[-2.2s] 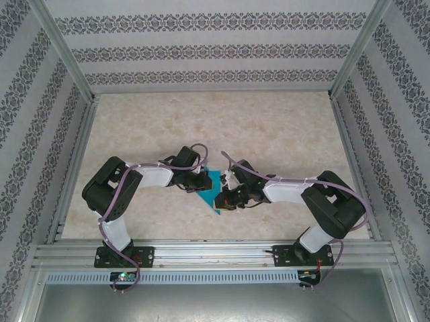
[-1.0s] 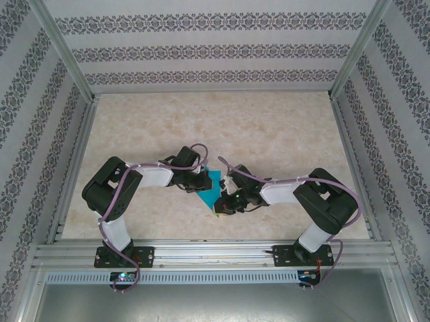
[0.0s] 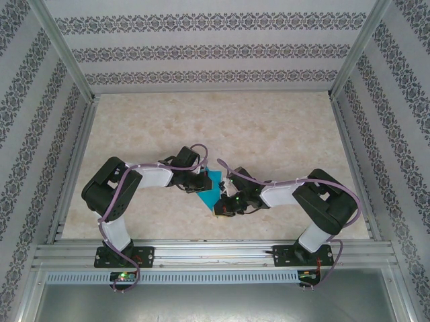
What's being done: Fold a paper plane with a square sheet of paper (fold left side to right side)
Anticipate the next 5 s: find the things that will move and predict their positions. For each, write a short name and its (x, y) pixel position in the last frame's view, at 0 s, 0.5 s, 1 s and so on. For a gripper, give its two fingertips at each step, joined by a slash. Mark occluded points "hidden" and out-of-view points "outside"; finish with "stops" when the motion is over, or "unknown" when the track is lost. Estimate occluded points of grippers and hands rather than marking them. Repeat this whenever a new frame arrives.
robot's left gripper: (211, 189)/(211, 189) (211, 189)/(211, 189) (211, 189)/(211, 189) (211, 189)/(211, 189) (211, 189)/(211, 189) (209, 181)/(210, 181) (212, 187)/(212, 186) (210, 184)/(211, 184) (209, 179)/(210, 179) (205, 168)/(205, 168) (198, 156)/(198, 156)
robot's right gripper: (214, 215)/(214, 215) (217, 219)/(217, 219) (215, 202)/(215, 202) stops

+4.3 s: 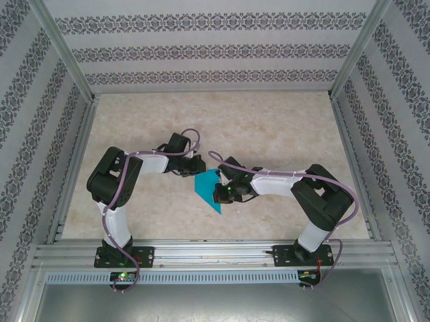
robot's left gripper: (205, 170)/(206, 170) (199, 157)/(199, 157) (210, 169)/(211, 169) (209, 178)/(209, 178) stops
robot's right gripper: (216, 201)/(216, 201) (216, 201)/(216, 201) (217, 201)/(217, 201) (217, 200)/(217, 200) (212, 193)/(213, 193) (211, 192)/(211, 192) (210, 191)/(210, 191) (211, 194)/(212, 194) (213, 199)/(213, 199) (216, 203)/(216, 203) (219, 209)/(219, 209)

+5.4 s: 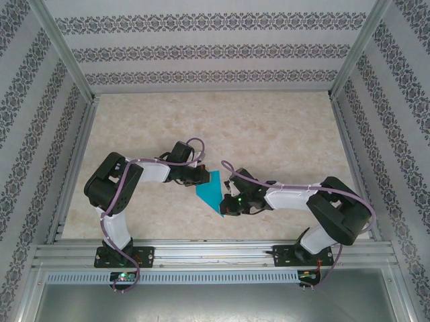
turquoise paper: (210, 188) (209, 188) (209, 188) (209, 188) (215, 165) (209, 156) (206, 154) stops
robot's left gripper: (209, 181)/(210, 181) (211, 172)/(213, 171) (192, 160)/(201, 159) (181, 163)/(191, 161) (182, 154)/(191, 152) (204, 153)/(207, 152) (206, 150)/(206, 150) (205, 148)/(205, 148) (207, 149)/(207, 149) (207, 148)/(207, 148) (201, 150)/(206, 149)
robot's right gripper: (221, 213)/(221, 213) (224, 196)/(230, 198) (217, 193)/(224, 193) (215, 191)/(217, 191) (219, 167)/(219, 167) (215, 162)/(215, 162) (215, 161)/(215, 160) (228, 161)/(234, 161) (214, 176)/(221, 175) (212, 172)/(216, 171) (215, 170)/(216, 170)

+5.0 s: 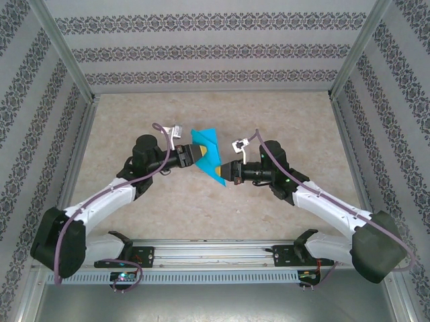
turquoise paper: (208, 153) (216, 150) (219, 165) (221, 170) stops
robot's left gripper: (201, 149)/(206, 149) (159, 150)/(173, 150) (131, 156)/(150, 153) (135, 158)/(154, 155) (153, 158)/(170, 155) (167, 163)/(181, 159) (181, 173)/(194, 169) (196, 175)/(208, 172) (201, 174)/(213, 171) (210, 172)/(219, 168) (218, 168)/(218, 168)
robot's right gripper: (215, 170)/(216, 170) (223, 166)/(223, 166) (228, 174)/(228, 174) (221, 187)/(229, 180) (223, 182)/(243, 175) (245, 170)/(269, 170) (263, 183)/(280, 194) (263, 184)/(277, 196) (261, 183)/(274, 196) (260, 183)/(272, 196) (257, 181)/(271, 194)

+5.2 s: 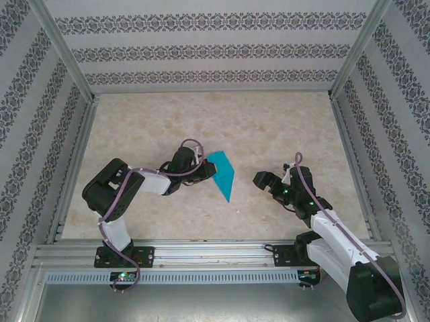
turquoise paper: (220, 172) (220, 180) (221, 186) stops
robot's left gripper: (216, 169)/(216, 169) (215, 177)/(215, 177) (215, 183)/(215, 183) (213, 185)/(213, 185) (199, 182)/(208, 184) (204, 189)/(213, 197) (219, 198)/(227, 209) (214, 197)/(221, 205) (213, 198)/(219, 206) (215, 201)/(217, 203) (216, 202)/(216, 202)
robot's right gripper: (255, 178)/(269, 189) (239, 174)/(248, 179) (227, 176)/(232, 177) (227, 172)/(228, 172) (230, 170)/(230, 170) (235, 171)/(235, 171) (236, 172)/(236, 172) (236, 173)/(236, 173) (237, 173)/(237, 173) (237, 174)/(237, 174) (240, 173)/(243, 175)

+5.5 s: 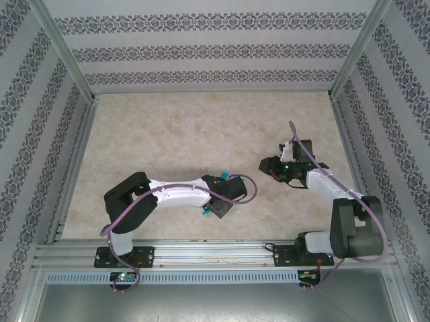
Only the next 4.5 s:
turquoise paper: (221, 188) (224, 188) (226, 187) (227, 185) stops
robot's left gripper: (217, 205)/(217, 205) (222, 203)/(222, 203) (226, 201)/(226, 201) (228, 198)/(228, 198) stops
robot's right gripper: (259, 168)/(264, 171) (257, 181)/(263, 185) (246, 184)/(252, 186) (238, 183)/(244, 186) (233, 182)/(239, 185) (230, 183)/(236, 186) stops

